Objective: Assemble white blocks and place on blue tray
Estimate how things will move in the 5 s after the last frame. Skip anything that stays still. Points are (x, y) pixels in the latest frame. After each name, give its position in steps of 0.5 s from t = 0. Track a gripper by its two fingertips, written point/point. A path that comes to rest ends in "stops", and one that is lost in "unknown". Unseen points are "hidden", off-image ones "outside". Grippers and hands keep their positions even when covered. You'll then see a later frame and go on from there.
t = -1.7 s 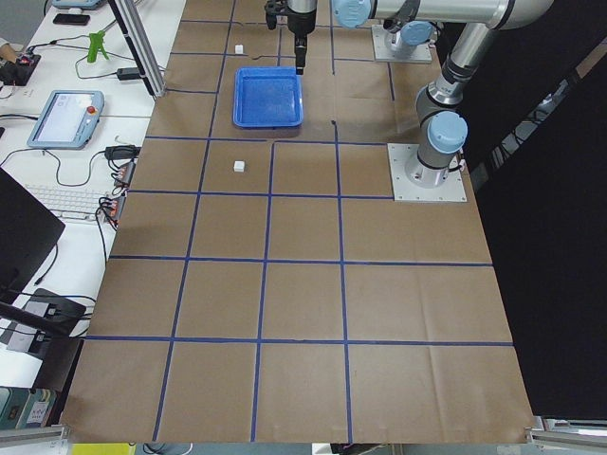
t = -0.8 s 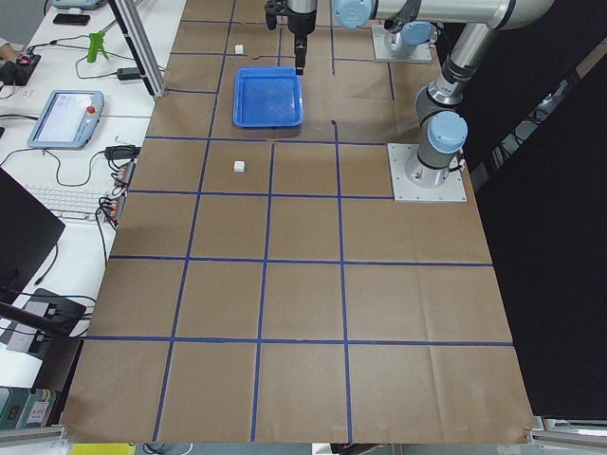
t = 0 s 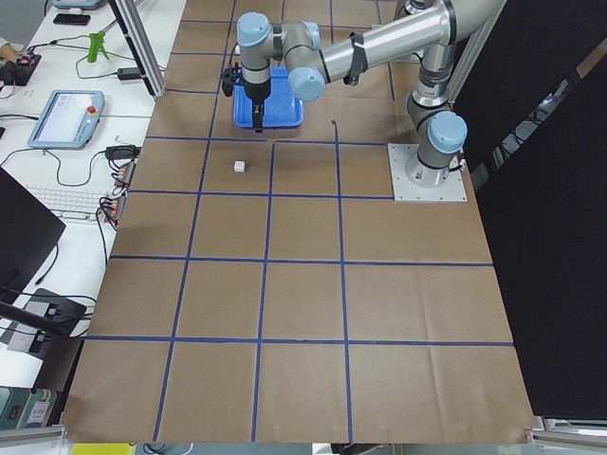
white block: (239, 166) (239, 166) (239, 166) (239, 165) (250, 134) (263, 101) (271, 100) stops
robot's left gripper: (260, 131)/(262, 111) (238, 163)/(243, 144) (237, 174)/(242, 158) (238, 170)/(240, 162) (238, 138)/(244, 132) (258, 104)/(266, 101) (269, 102)/(277, 102) (271, 105)/(281, 104) (263, 95)/(284, 95) (274, 73)/(297, 69) (286, 69)/(303, 56)
robot's right gripper: outside outside outside outside outside (243, 23)/(223, 21) (248, 40)/(228, 38) (251, 47)/(232, 46) (252, 49)/(233, 49) (245, 51)/(238, 51) (242, 41)/(235, 40)

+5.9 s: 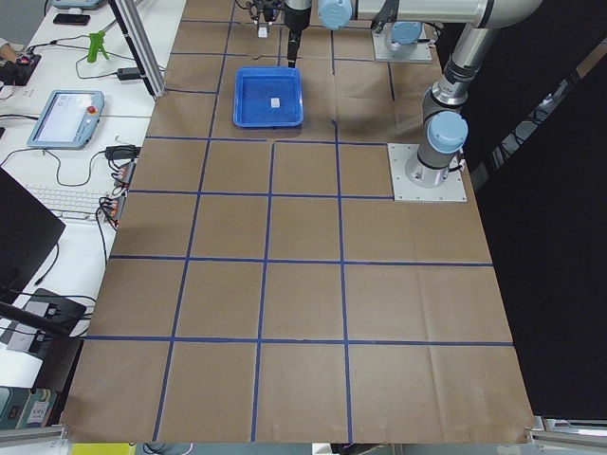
white block: (263, 32) (267, 53) (270, 74) (273, 90) (275, 93) stops
robot's right gripper: (268, 36)/(260, 35) (274, 61)/(266, 59) (279, 82)/(271, 80) (279, 93)/(271, 91) (280, 95)/(272, 93) stops

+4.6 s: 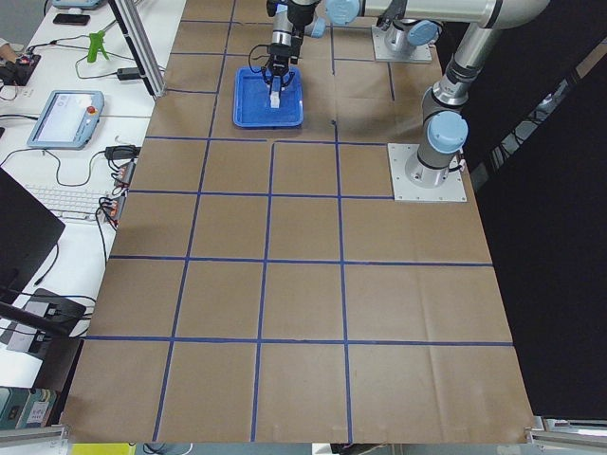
robot's right gripper: (280, 98)/(272, 97) (280, 98)/(273, 97) (281, 99)/(273, 98) (282, 101)/(274, 100) (282, 101)/(274, 100) (282, 101)/(274, 100) (282, 101)/(274, 100) (283, 101)/(272, 99) (276, 93)/(256, 88) (263, 73)/(243, 66) (268, 32)/(251, 26)

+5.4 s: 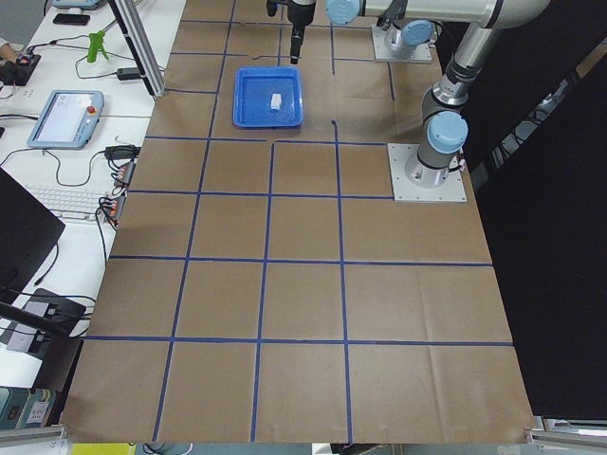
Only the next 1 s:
robot's right gripper: (282, 4)/outside outside outside

